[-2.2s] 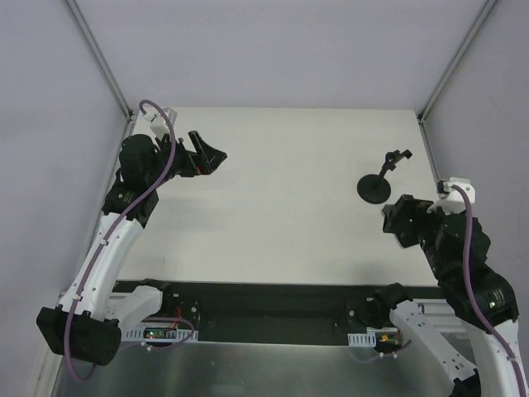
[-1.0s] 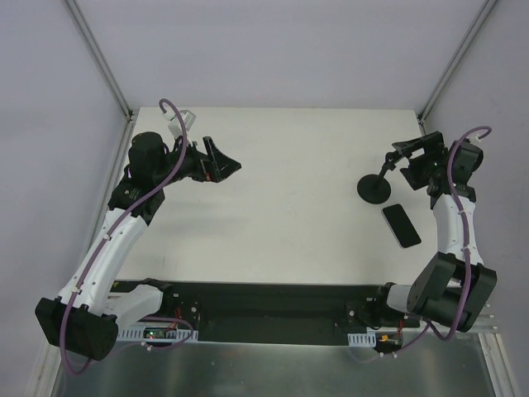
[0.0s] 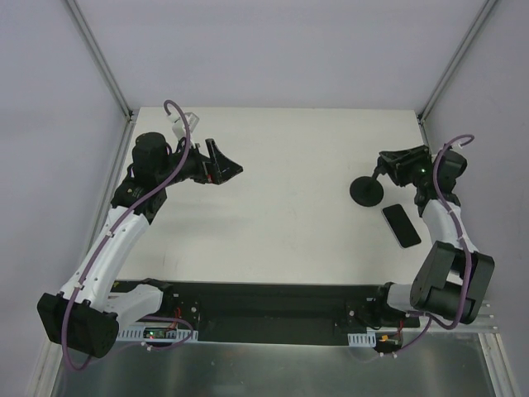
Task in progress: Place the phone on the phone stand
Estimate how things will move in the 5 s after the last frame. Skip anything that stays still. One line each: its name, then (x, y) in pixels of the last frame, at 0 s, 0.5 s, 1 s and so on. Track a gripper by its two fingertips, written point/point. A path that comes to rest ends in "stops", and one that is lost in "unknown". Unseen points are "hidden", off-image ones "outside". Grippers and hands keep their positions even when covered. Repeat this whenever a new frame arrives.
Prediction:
black phone stand: (374, 181) (323, 198) (306, 202) (298, 204) stops
robot's left gripper: (222, 163)/(242, 166) (222, 163)/(242, 167) (223, 164)/(243, 167) (229, 168)/(249, 169) (239, 158)/(258, 155) (236, 160)/(256, 159) (234, 158)/(255, 159) (238, 162)/(258, 163) stops
robot's right gripper: (381, 153)/(383, 162) (325, 169)/(330, 177) (305, 175)/(310, 182) (294, 176)/(303, 189) (300, 186)/(319, 198) (336, 200)/(363, 206) (406, 190)/(437, 207) (409, 195)/(429, 216) (412, 201)/(427, 224) (409, 204)/(423, 227) (381, 212)/(399, 232)

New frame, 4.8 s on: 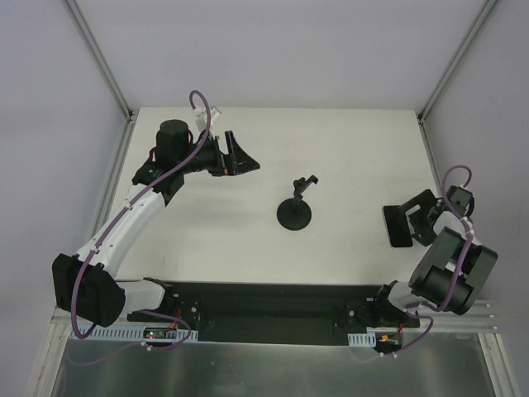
smartphone with light blue back: (398, 227) (388, 220) (388, 220) (388, 221) (381, 223) (371, 219) (352, 212) (338, 209) (329, 214) (321, 219) (305, 219)
robot's left gripper: (242, 164)/(260, 164) (242, 164)/(260, 164) (242, 164)/(260, 164) (242, 164)/(259, 164) (242, 163)/(259, 164) (242, 164)/(259, 164) (266, 178)/(281, 183) (305, 195)/(321, 207) (318, 197)/(335, 205) (325, 205)/(329, 207) (312, 207)/(314, 208)
robot's right gripper: (397, 210)/(412, 233) (377, 212)/(398, 230) (380, 211)/(401, 229) (380, 215)/(396, 228) (374, 215)/(389, 229) (363, 210)/(380, 221) (342, 208)/(360, 210) (328, 215)/(344, 206) (319, 224)/(335, 213) (313, 225)/(330, 212) (326, 218)/(354, 205)

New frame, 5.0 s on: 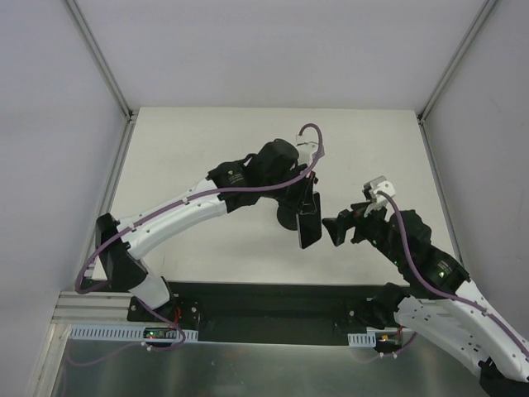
black phone stand: (297, 204) (297, 204) (297, 204) (297, 204) (293, 210) (286, 220) (285, 225) (285, 224) (285, 226) (287, 220) (285, 217)
smartphone with light blue back: (309, 221) (260, 197) (253, 208) (253, 215) (271, 220) (295, 225) (313, 217) (310, 215) (307, 213) (300, 213) (295, 209)
robot's left gripper: (314, 208)/(316, 209) (262, 186)/(264, 188) (256, 199)/(258, 200) (258, 204)/(260, 206) (261, 207)/(263, 208) (301, 215)/(302, 217) (321, 212)/(321, 214) (317, 206)/(317, 208) (314, 206)/(314, 208) (304, 202)/(305, 204) (289, 197)/(293, 204)
robot's right gripper: (324, 219)/(351, 205) (335, 188)/(359, 181) (319, 185)/(330, 178) (314, 181)/(320, 177) (312, 181)/(313, 181) (303, 193)/(304, 193) (301, 197)/(301, 197) (302, 196)/(302, 196) (300, 197)/(301, 197) (301, 192)/(301, 192) (303, 191)/(303, 191)

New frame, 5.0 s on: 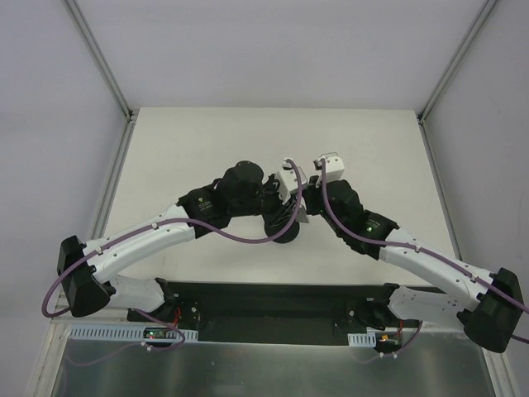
black phone stand: (285, 217) (282, 216) (277, 217) (272, 221) (267, 215) (262, 214) (257, 210) stops
smartphone with light blue back: (294, 209) (295, 206) (294, 206) (290, 202) (314, 229) (319, 235) (319, 235) (319, 235) (319, 235) (315, 232) (290, 213)
robot's left gripper: (289, 197)/(293, 204) (287, 193)/(292, 201) (285, 193)/(288, 200) (280, 185)/(282, 190) (280, 177)/(284, 181) (245, 166)/(265, 179) (249, 174)/(269, 189) (250, 171)/(269, 187) (246, 174)/(264, 189) (248, 176)/(265, 190) (255, 183)/(270, 197)
robot's right gripper: (303, 191)/(303, 191) (290, 185)/(290, 185) (286, 188)/(286, 188) (283, 192)/(283, 192) (289, 180)/(289, 180) (271, 191)/(296, 184) (315, 196)/(343, 205) (307, 222)/(332, 235) (306, 223)/(329, 239) (312, 226)/(334, 242) (315, 232)/(315, 232)

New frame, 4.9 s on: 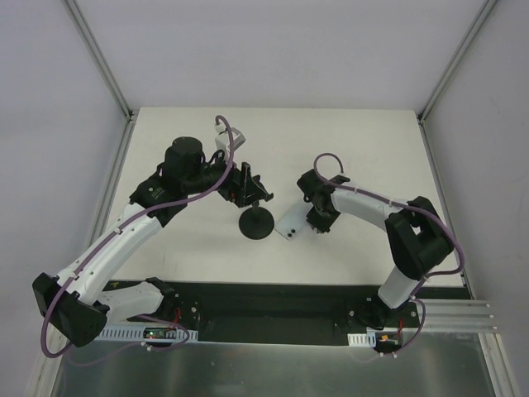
smartphone with light blue back: (296, 219) (269, 188) (256, 173) (256, 173) (256, 173) (273, 191) (282, 202) (283, 203) (283, 203) (285, 205) (286, 206)
robot's left gripper: (252, 180)/(267, 193) (253, 200)/(269, 216) (197, 160)/(213, 150) (220, 164)/(226, 155) (231, 155)/(236, 148) (262, 170)/(266, 166) (251, 183)/(260, 170) (230, 177)/(239, 163) (224, 185)/(234, 174) (219, 188)/(230, 178) (233, 183)/(241, 172)
robot's right gripper: (316, 229)/(319, 232) (309, 223)/(320, 228) (287, 189)/(313, 191) (265, 158)/(288, 161) (261, 155)/(277, 161) (265, 180)/(284, 183) (274, 210)/(297, 202) (272, 207)/(294, 195) (273, 207)/(291, 196) (275, 206)/(291, 197) (277, 207)/(293, 198)

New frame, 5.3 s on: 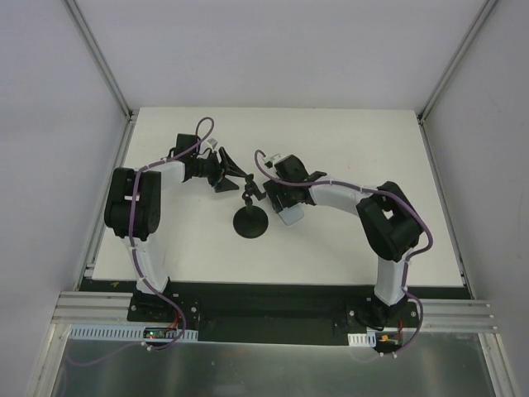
smartphone with light blue back: (285, 205) (282, 204) (281, 203) (280, 202) (274, 203) hidden (305, 189) (307, 194) (309, 202) (304, 221) (300, 224)
robot's left gripper: (240, 185)/(247, 174) (255, 187)/(264, 176) (270, 193)/(273, 190) (269, 188)/(271, 186) (266, 192)/(268, 189) (270, 189)/(271, 186) (264, 189)/(276, 171) (233, 174)/(249, 161) (265, 184)/(275, 195) (291, 193)/(295, 204) (308, 209)/(309, 213)
robot's right gripper: (276, 206)/(291, 197) (273, 202)/(289, 194) (271, 203)/(286, 195) (271, 209)/(293, 195) (276, 204)/(289, 194) (283, 200)/(283, 200) (305, 200)/(306, 200) (319, 203)/(320, 203) (312, 213)/(313, 213) (309, 232)/(309, 232) (305, 235)/(305, 234)

